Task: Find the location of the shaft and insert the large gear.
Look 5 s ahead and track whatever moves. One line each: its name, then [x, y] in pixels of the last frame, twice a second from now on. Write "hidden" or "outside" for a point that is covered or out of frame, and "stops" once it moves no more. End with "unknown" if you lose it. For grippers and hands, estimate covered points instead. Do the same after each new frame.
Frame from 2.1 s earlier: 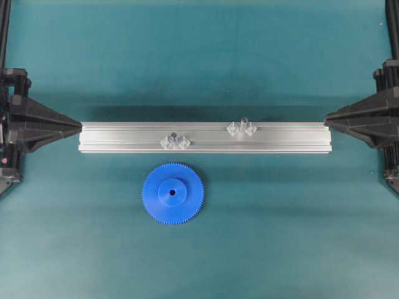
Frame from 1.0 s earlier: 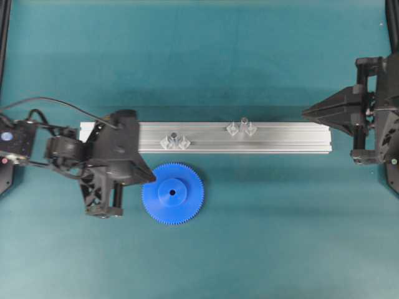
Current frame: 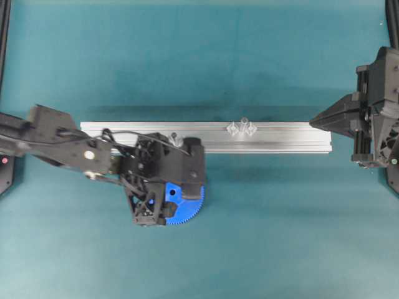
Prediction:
large blue gear: [173, 193] [173, 193] [173, 193] [173, 193] [177, 194] [189, 184] [218, 147] [241, 121] [245, 126] [246, 122] [246, 121]
robot's left gripper: [182, 188] [182, 191] [184, 192] [175, 193] [179, 191] [189, 185] [214, 139] [240, 116] [245, 124] [248, 118] [244, 120]
robot's right gripper: [324, 120] [326, 119] [330, 119] [333, 118] [341, 119] [347, 119] [349, 119] [350, 119] [353, 115] stops

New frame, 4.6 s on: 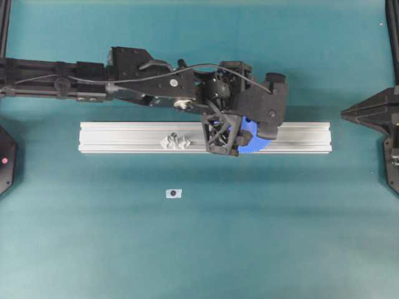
robot's left gripper: [251, 118] [243, 120] [244, 114] [245, 114] [252, 110] [257, 113] [257, 112] [251, 115] [249, 115] [232, 115] [232, 115]

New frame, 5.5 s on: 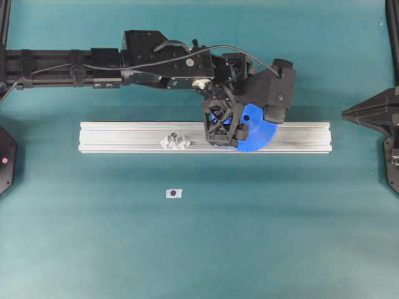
robot's left gripper: [233, 111] [231, 117] [245, 114] [250, 113] [251, 110] [253, 92] [255, 93] [264, 102] [252, 112] [252, 110] [253, 105]

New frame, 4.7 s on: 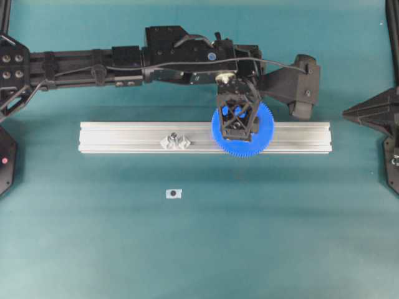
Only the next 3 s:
robot's left gripper: [252, 108] [253, 99] [240, 92] [217, 89] [203, 106] [197, 111] [189, 111]

